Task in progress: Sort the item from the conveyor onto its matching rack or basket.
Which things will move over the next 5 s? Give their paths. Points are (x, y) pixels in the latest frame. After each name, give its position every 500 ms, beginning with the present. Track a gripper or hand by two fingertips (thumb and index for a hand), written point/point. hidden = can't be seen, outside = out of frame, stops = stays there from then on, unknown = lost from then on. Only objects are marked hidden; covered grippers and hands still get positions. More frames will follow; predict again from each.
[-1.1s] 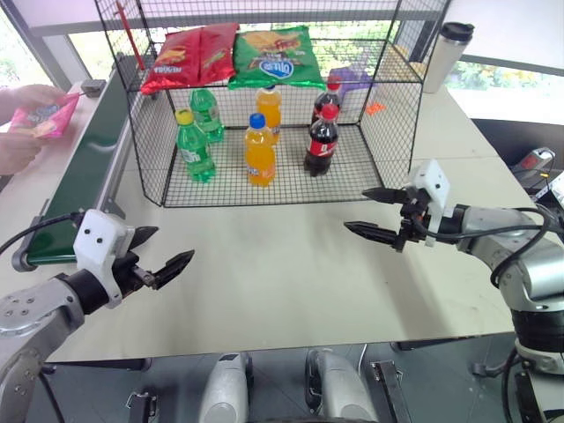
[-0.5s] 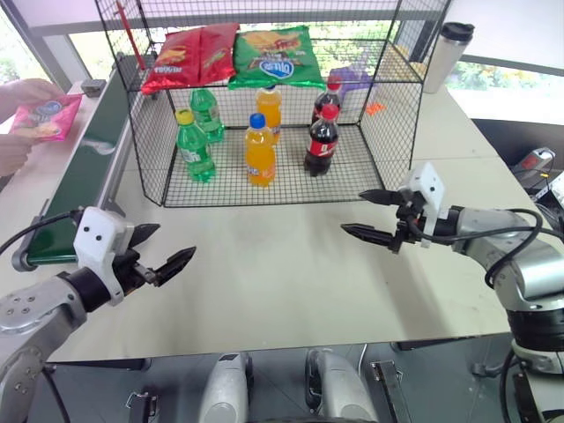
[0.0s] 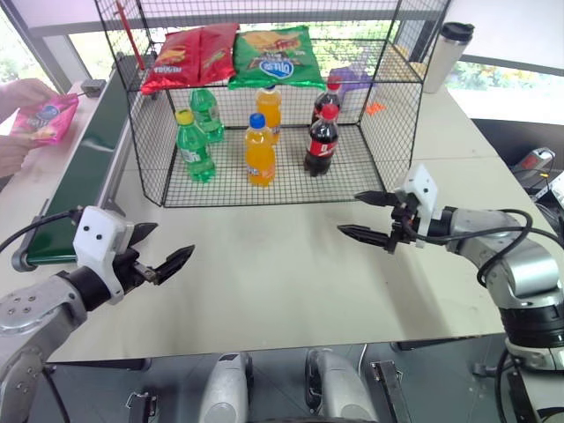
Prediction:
pink chip bag: (44, 120) (70, 109) (99, 97) (100, 109) (80, 139) (68, 170) (62, 189) (64, 181) (109, 150) (154, 120) (200, 108)
green chip bag: (275, 59) (275, 59) (275, 59) (270, 59) (264, 58) stops
left gripper: (158, 224)/(195, 245) (157, 223)/(194, 243) (156, 221)/(194, 241) (156, 220)/(194, 241) outside (26, 191)/(29, 225) (33, 187)/(33, 214) (26, 189)/(28, 196) (65, 156)/(68, 161) (105, 122)/(109, 126) (148, 107)/(153, 109)
right gripper: (354, 196)/(337, 226) (352, 196)/(335, 227) (350, 196)/(334, 227) (337, 177)/(321, 209) (309, 155)/(295, 191) (291, 167)/(278, 206) (296, 166)/(283, 203) (298, 162)/(285, 199) (299, 150)/(285, 184) (300, 137)/(285, 169) (288, 128)/(276, 153)
hand on the left: (46, 143)/(29, 149) (40, 131)/(34, 132) (32, 114)/(36, 108) outside outside outside outside outside outside outside outside
hand on the right: (46, 100)/(60, 96) (61, 80)/(74, 74) (80, 55)/(92, 48) (58, 49)/(65, 41) outside outside outside outside outside outside outside

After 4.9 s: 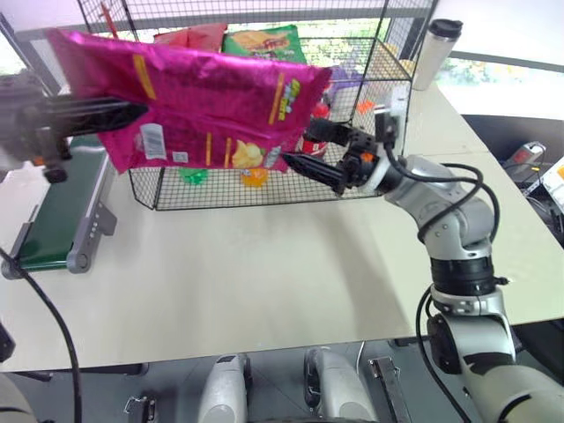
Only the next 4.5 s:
pink chip bag: (196, 106) (216, 116) (271, 105) (380, 62) (408, 44) (374, 43) (341, 49) (338, 54) (335, 59) (342, 52)
green chip bag: (264, 58) (265, 58) (268, 59) (274, 60) (279, 60) (279, 60) (276, 60) (272, 63) stops
left gripper: (144, 106)/(149, 108) (165, 110)/(170, 112) (181, 112)/(196, 130) (206, 137)/(235, 160) (224, 155)/(260, 178) (232, 161)/(269, 182) (236, 166)/(274, 185) (233, 172)/(270, 189) (230, 179)/(267, 195) (232, 180)/(268, 196)
right gripper: (293, 125)/(279, 154) (271, 138)/(264, 150) (302, 124)/(298, 128) (397, 71)/(394, 74) (420, 46)/(421, 45) (384, 44)/(399, 33) (360, 51)/(394, 12) (360, 59)/(388, 26) (347, 68)/(385, 48) (349, 57)/(390, 30)

